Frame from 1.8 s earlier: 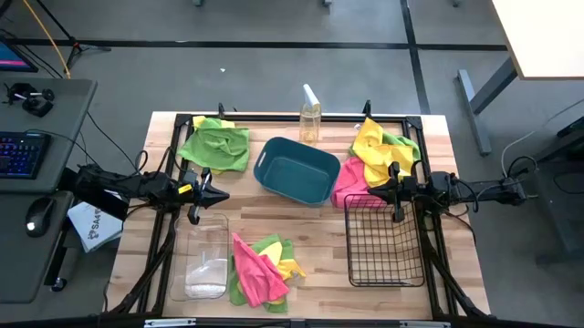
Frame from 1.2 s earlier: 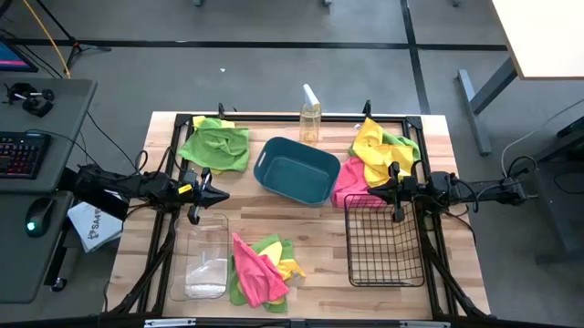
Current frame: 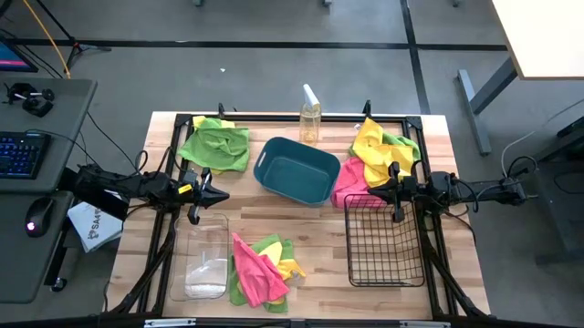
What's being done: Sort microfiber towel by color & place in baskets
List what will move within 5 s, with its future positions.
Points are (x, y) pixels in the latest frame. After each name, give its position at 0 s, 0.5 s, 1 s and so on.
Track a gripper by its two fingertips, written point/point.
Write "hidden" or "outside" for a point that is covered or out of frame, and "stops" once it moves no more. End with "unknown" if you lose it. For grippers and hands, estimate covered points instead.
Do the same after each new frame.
yellow microfiber towel: (382, 157) (382, 157) (382, 157) (382, 157) (381, 152) (376, 140) (360, 131) (317, 135) (295, 144) (295, 153) (302, 162)
robot's right gripper: (367, 191)/(367, 191) (381, 174)/(381, 174) (392, 139)/(392, 138) (389, 158)/(402, 153) (381, 172)/(396, 168) (389, 158)/(390, 158) (383, 87)/(383, 87) (317, 104)/(317, 104) (321, 101)/(321, 101) (306, 121)/(306, 121) (301, 126)/(301, 126)

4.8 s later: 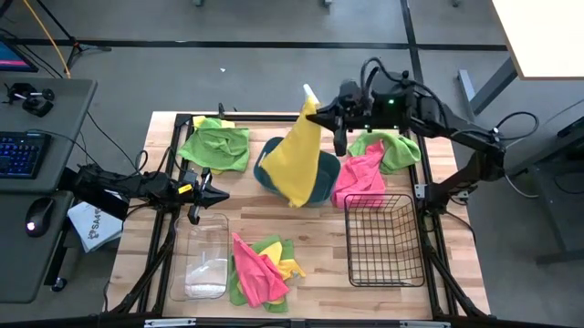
yellow microfiber towel: (296, 158) (306, 169) (300, 180) (301, 180) stops
green microfiber towel: (388, 151) (388, 151) (388, 151) (388, 151) (388, 151) (388, 151) (388, 151) (388, 151) (397, 132) (393, 126) (364, 164)
robot's right gripper: (308, 118)/(308, 118) (291, 144)/(291, 144) (306, 175)/(306, 175) (302, 171)/(305, 165) (302, 169)/(309, 151) (349, 149)/(363, 136) (387, 142)/(407, 139) (389, 145)/(402, 142) (404, 122)/(405, 121) (406, 111)/(406, 111) (373, 145)/(373, 145)

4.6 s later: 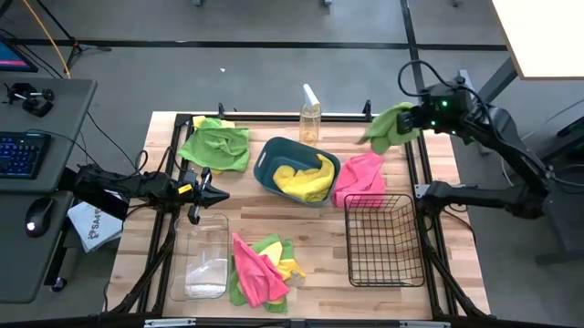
green microfiber towel: (391, 127) (357, 173) (369, 210) (378, 240) (374, 242) stops
robot's left gripper: (229, 197)/(229, 197) (229, 197)/(229, 197) (229, 197)/(229, 197) (229, 197)/(229, 197) (229, 197)/(229, 197) (229, 197)/(229, 197) (227, 190)/(227, 190) (225, 153)/(225, 154) (211, 146)/(219, 148) (218, 143)/(225, 146) (218, 145)/(222, 148)
robot's right gripper: (401, 111)/(401, 111) (375, 157)/(375, 157) (395, 197)/(395, 197) (382, 236)/(382, 236) (387, 241)/(389, 235) (364, 200)/(370, 191) (347, 171)/(355, 166) (342, 162)/(350, 159) (343, 157)/(351, 153) stops

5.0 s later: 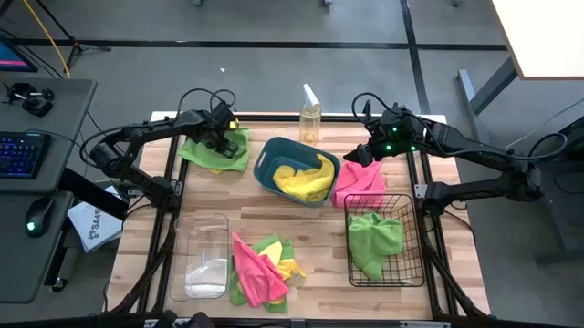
green microfiber towel: (217, 147) (235, 133) (272, 136) (292, 144) (291, 149) (323, 177) (380, 221) (423, 252) (408, 233) (390, 235) (383, 235)
robot's left gripper: (218, 145)/(222, 148) (225, 118)/(226, 118) (256, 109)/(256, 109) (290, 123)/(290, 123) (296, 127)/(296, 127) (260, 94)/(265, 101) (251, 94)/(256, 103) (255, 89)/(260, 97) (256, 90)/(260, 97) (256, 90)/(260, 98) (256, 95)/(260, 103)
robot's right gripper: (344, 157)/(352, 154) (336, 150)/(340, 146) (318, 141)/(317, 126) (299, 143)/(305, 123) (290, 139)/(294, 125) (323, 133)/(323, 133) (374, 195)/(374, 195) (407, 235)/(407, 235) (388, 221)/(388, 221) (367, 228)/(368, 227) (371, 229)/(375, 215)

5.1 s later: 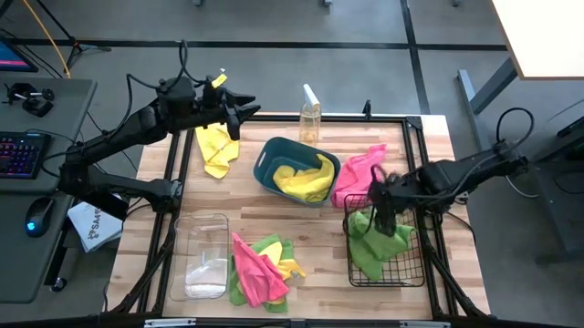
pink microfiber towel: (360, 179) (360, 179) (360, 179) (363, 181) (367, 171) (359, 142) (343, 141) (340, 149) (314, 144) (266, 149) (212, 221)
robot's left gripper: (255, 99)/(260, 107) (268, 126)/(272, 134) (269, 152)/(268, 161) (268, 138)/(270, 147) (275, 116)/(277, 125) (309, 123)/(312, 136) (344, 125)/(345, 141) (351, 136)/(348, 151) (328, 120)/(328, 120) (274, 150)/(274, 150) (218, 218)/(218, 218)
robot's right gripper: (373, 217)/(378, 201) (367, 166)/(380, 163) (368, 172)/(381, 173) (373, 178)/(376, 178) (375, 170)/(375, 170) (366, 127)/(366, 127) (352, 131)/(352, 131) (334, 138)/(334, 138) (342, 132)/(344, 125) (386, 130)/(391, 117) (371, 138)/(378, 127)

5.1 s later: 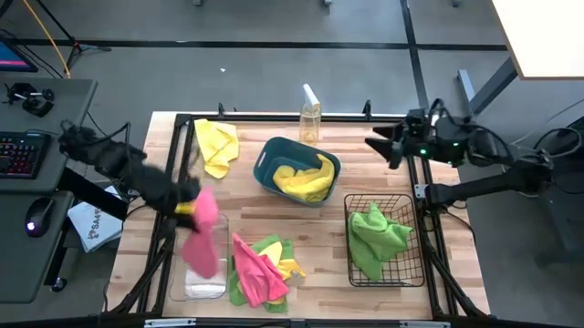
pink microfiber towel: (202, 235) (205, 244) (206, 252) (206, 257) stops
yellow microfiber towel: (217, 145) (217, 145) (217, 145) (217, 145) (217, 145) (217, 145) (217, 145) (218, 148) (223, 144) (267, 128) (282, 148)
robot's left gripper: (204, 230)/(204, 230) (206, 238)/(206, 238) (203, 257)/(203, 258) (199, 254)/(199, 267) (205, 254)/(206, 267) (224, 165)/(234, 171) (215, 145)/(224, 151) (216, 152)/(225, 158) (222, 147)/(222, 147) (264, 134)/(264, 134) (297, 181)/(297, 181)
robot's right gripper: (365, 140)/(372, 131) (355, 145)/(364, 136) (364, 146)/(373, 134) (366, 152)/(376, 139) (367, 153)/(377, 140) (362, 153)/(373, 141) (349, 158)/(361, 150) (341, 155)/(354, 150) (335, 152)/(347, 148) (334, 144)/(344, 137) (334, 143)/(345, 136)

